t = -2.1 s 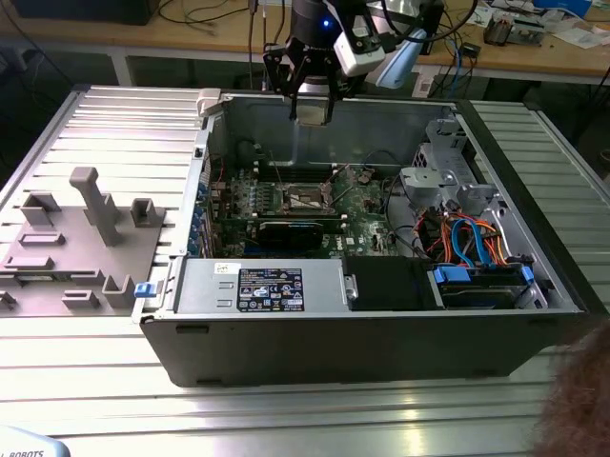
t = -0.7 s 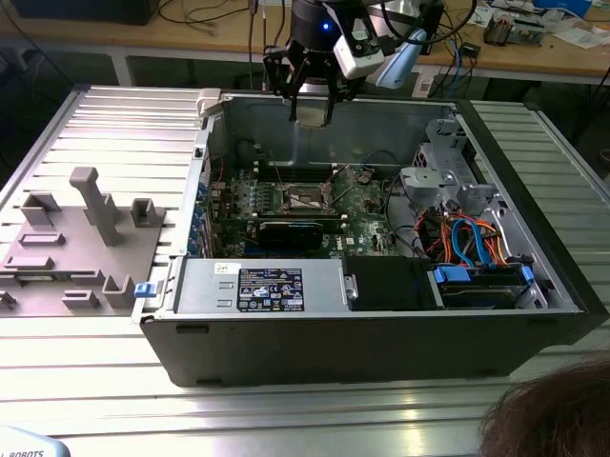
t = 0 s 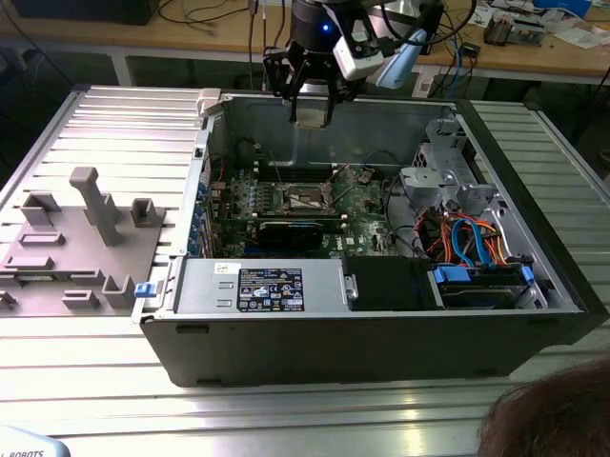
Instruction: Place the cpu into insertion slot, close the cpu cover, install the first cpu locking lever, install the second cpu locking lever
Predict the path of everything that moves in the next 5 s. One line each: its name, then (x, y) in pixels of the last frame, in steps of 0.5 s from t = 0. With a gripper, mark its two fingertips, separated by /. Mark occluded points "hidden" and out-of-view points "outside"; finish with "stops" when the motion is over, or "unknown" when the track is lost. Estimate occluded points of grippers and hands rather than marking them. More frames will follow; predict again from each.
gripper: (324, 124)/(295, 122) (324, 126)/(295, 124) (324, 126)/(295, 125) (324, 128)/(295, 126) (324, 128)/(295, 127) (323, 130)/(294, 128) (323, 132)/(294, 130) stops

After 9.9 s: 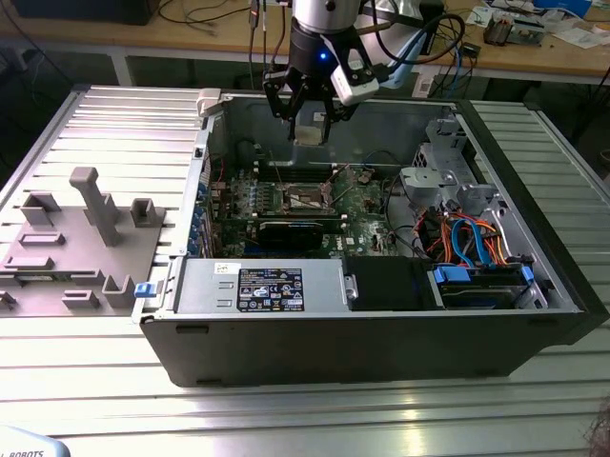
silver CPU chip: (309, 136) (309, 137) (308, 138) (308, 139) (308, 139) (308, 141) (309, 144) (310, 147) (310, 149) stops
gripper: (322, 141)/(294, 140) (322, 141)/(294, 140) (322, 142)/(294, 141) (322, 143)/(293, 142) (321, 143)/(293, 142) (322, 144)/(294, 143) (323, 147)/(295, 146) (324, 152)/(296, 151) (323, 159)/(296, 158) stops

